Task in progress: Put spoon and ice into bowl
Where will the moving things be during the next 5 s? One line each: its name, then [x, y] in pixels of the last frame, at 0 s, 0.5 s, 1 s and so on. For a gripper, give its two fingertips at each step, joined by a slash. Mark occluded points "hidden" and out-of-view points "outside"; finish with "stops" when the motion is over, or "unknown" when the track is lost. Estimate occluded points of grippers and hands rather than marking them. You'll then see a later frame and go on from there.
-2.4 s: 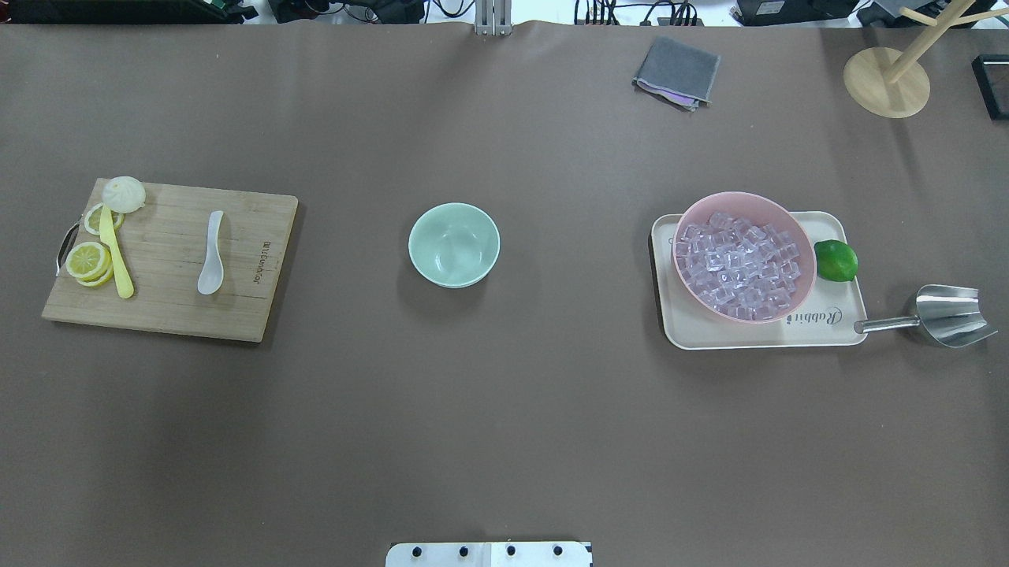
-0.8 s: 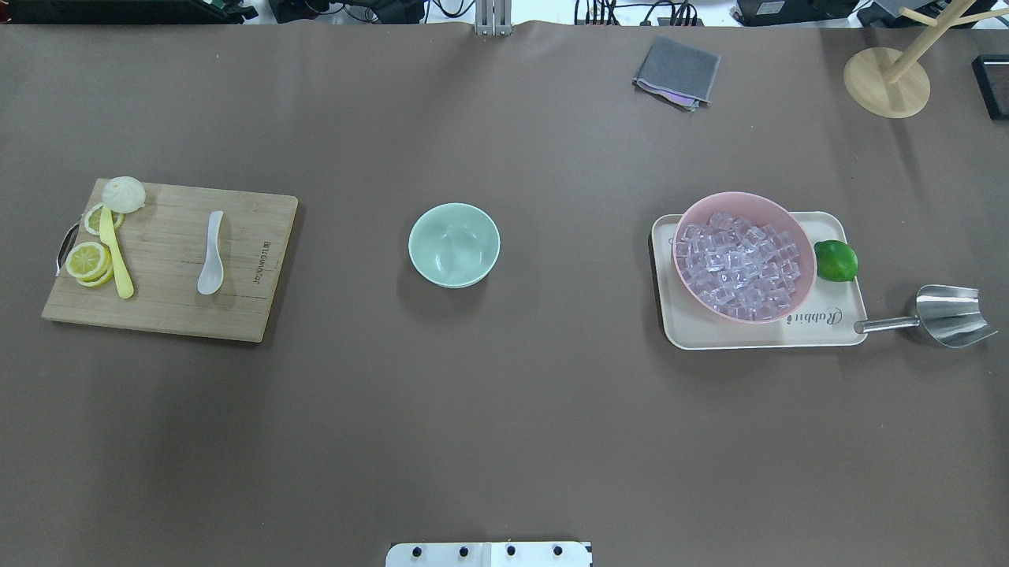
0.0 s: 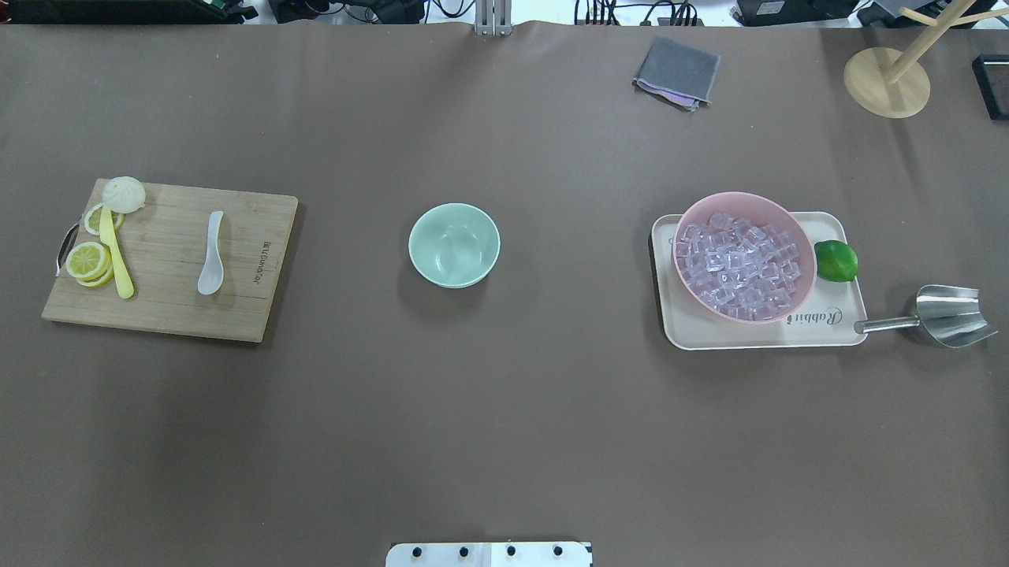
clear ice cube: [724, 266] [724, 266] [724, 266] [724, 266] [724, 266] [724, 266] [724, 266] [725, 270] [699, 230] [582, 232] [493, 245]
robot's left gripper: outside outside outside outside [47, 194]/[103, 202] [108, 206]/[162, 214] [136, 213]/[190, 219] [138, 212]/[192, 218] [161, 210]/[215, 215] [193, 223]/[243, 228] [201, 229]/[240, 233]
robot's right gripper: outside [999, 245]/outside [811, 248]/[842, 224] [757, 257]/[793, 230] [736, 243]/[774, 217] [719, 251]/[754, 228] [721, 260]/[744, 245] [724, 268]/[736, 260] [697, 217]/[711, 211] [561, 217]/[578, 213] [486, 239]/[504, 236]

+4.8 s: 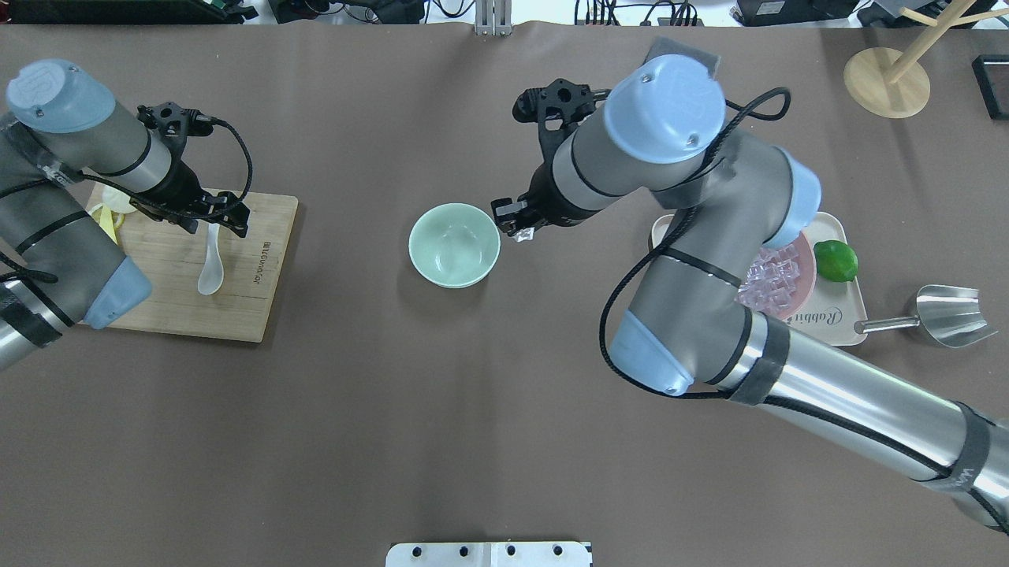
white ceramic spoon: [211, 255] [215, 256] [231, 259] [324, 243] [407, 236] [443, 228] stops
clear ice cube: [523, 233] [469, 256] [453, 271] [454, 263] stops
robot's left gripper: [195, 226]/[242, 231] [215, 234]/[233, 235] [241, 229]/[245, 229] [329, 210]/[333, 209] [410, 200]/[414, 199] [433, 183]/[444, 181] [339, 184]/[392, 177] [164, 175]/[218, 188] outside/[26, 198] outside outside
robot's right gripper: [514, 228]/[531, 224] [466, 251]/[484, 248] [445, 259]/[468, 255] [480, 246]/[538, 237] [642, 220]/[696, 207] [749, 228]/[797, 211] [811, 222]/[860, 205] [914, 211]/[968, 199] outside outside outside

